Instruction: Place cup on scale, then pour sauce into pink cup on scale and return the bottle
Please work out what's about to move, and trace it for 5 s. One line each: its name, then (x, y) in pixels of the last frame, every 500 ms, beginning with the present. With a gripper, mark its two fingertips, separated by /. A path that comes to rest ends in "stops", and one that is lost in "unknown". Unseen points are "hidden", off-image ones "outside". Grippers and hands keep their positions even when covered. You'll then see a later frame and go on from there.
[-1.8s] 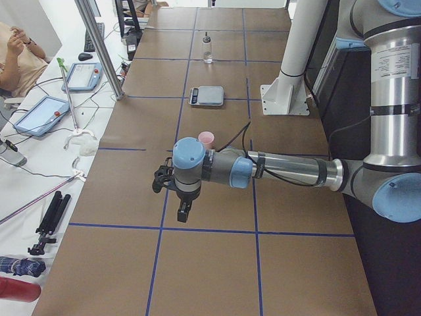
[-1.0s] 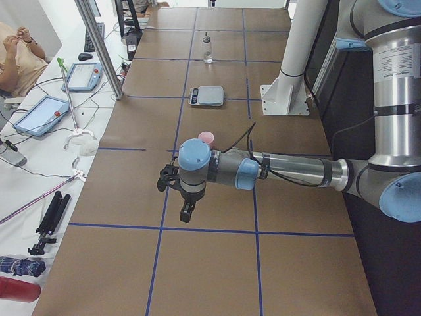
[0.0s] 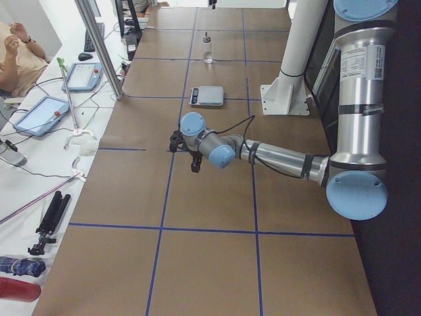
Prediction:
pink cup: hidden (206, 142) (206, 142) (206, 142) (206, 142) (207, 123) (208, 101) (210, 95) (211, 89) stops
robot's left gripper: (199, 169)/(203, 151) (199, 153)/(202, 136) (203, 153)/(206, 138) (207, 155)/(209, 140) (208, 154)/(210, 146) (209, 142)/(209, 141) (210, 108)/(210, 107) (208, 92)/(208, 92) (213, 90)/(213, 90) stops

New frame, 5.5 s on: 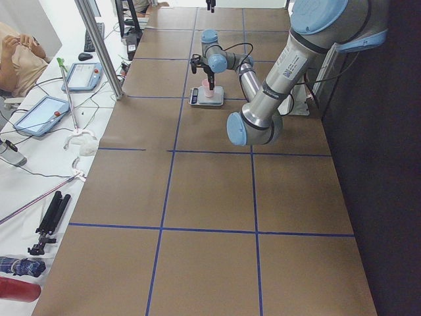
robot's left gripper: (212, 90)/(212, 84) (210, 78)/(210, 69) (209, 78)/(208, 69) (209, 81)/(208, 72) (209, 83)/(208, 73) (208, 83)/(208, 74) (208, 84)/(208, 75) (208, 92)/(207, 83) (206, 97)/(205, 88) (205, 99)/(205, 91) (206, 106)/(206, 98)
robot's right gripper: (214, 13)/(210, 10) (214, 13)/(211, 11) (220, 20)/(216, 18) (225, 32)/(221, 30) (225, 40)/(220, 37) (221, 48)/(218, 43) (221, 52)/(218, 46) (218, 53)/(216, 46) (214, 55)/(214, 48) (212, 57)/(212, 49) (211, 57)/(211, 50)

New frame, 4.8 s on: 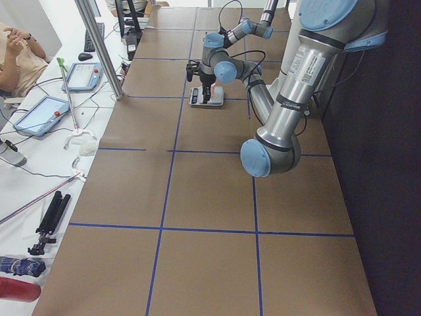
robot's left gripper: (206, 103)/(205, 95) (209, 108)/(209, 101) (212, 103)/(213, 96) (213, 101)/(214, 96) (213, 95)/(213, 95) (213, 94)/(213, 90) stops

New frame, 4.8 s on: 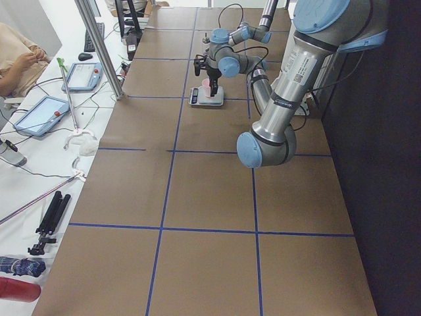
clear glass sauce bottle: (207, 49) (207, 50) (206, 50) (205, 50) (204, 57) (205, 61) (205, 64) hidden hidden hidden hidden
robot's left gripper: (213, 96)/(212, 87) (213, 97)/(212, 87) (213, 95)/(212, 87) (213, 95)/(212, 89) (213, 96)/(212, 90) (213, 98)/(212, 92) (213, 99)/(212, 92) (212, 103)/(212, 96) (207, 109)/(208, 102) stops

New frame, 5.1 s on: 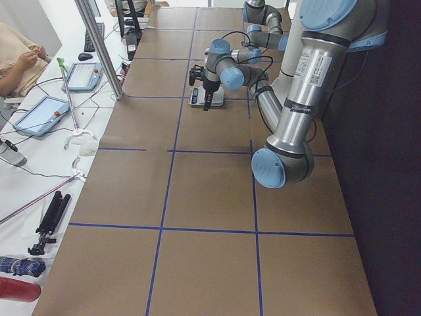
robot's right gripper: (210, 62)/(206, 53) (209, 62)/(205, 53) (208, 62)/(204, 54) (207, 60)/(203, 53) (206, 58)/(201, 52) (205, 56)/(200, 50) (205, 55)/(200, 50) (204, 54)/(199, 49) stops

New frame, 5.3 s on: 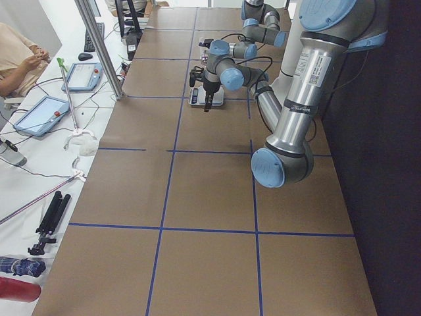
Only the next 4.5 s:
robot's right gripper: (204, 51)/(200, 45) (206, 53)/(202, 43) (207, 58)/(206, 48) (205, 60)/(206, 51) (204, 56)/(206, 50) stops

